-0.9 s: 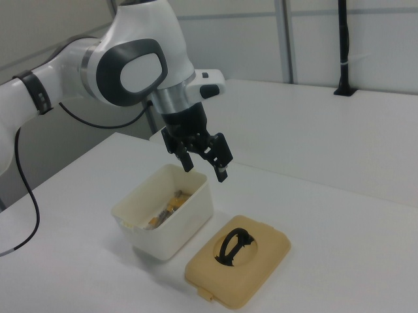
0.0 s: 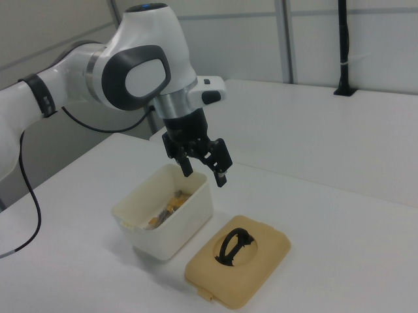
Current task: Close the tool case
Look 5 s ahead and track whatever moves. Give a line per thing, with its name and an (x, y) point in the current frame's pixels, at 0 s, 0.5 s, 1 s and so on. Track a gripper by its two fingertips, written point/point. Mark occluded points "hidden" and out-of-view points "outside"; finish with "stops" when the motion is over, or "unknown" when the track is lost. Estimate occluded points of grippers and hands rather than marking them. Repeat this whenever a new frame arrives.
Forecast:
tan lid with black handle: (237, 260) (237, 260) (237, 260) (237, 260) (237, 260) (237, 259) (234, 254) (231, 234) (227, 215) (197, 199) (166, 189)
gripper: (223, 185)/(192, 176) (229, 204)/(199, 194) (237, 218)/(208, 209) (240, 231)/(213, 221) (241, 240)/(215, 230) (237, 244)/(222, 237) (231, 242)/(228, 241) (234, 229)/(231, 227) (224, 200)/(220, 199) (189, 179)/(186, 179) (155, 172)/(152, 171)

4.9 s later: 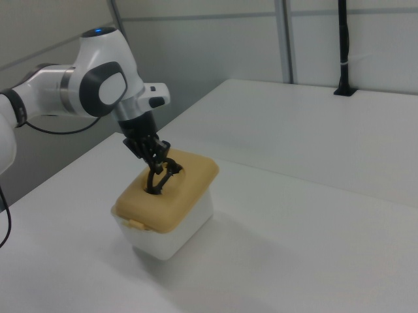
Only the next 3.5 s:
tan lid with black handle: (167, 188) (164, 192) (160, 197) (158, 203) (160, 209) stops
gripper: (160, 172)/(157, 172) (143, 175)/(140, 174) (146, 178)/(143, 177) (151, 174)/(141, 170) (154, 173)/(133, 165) (162, 173)/(140, 164) (175, 180)/(152, 172) (207, 189)/(182, 179)

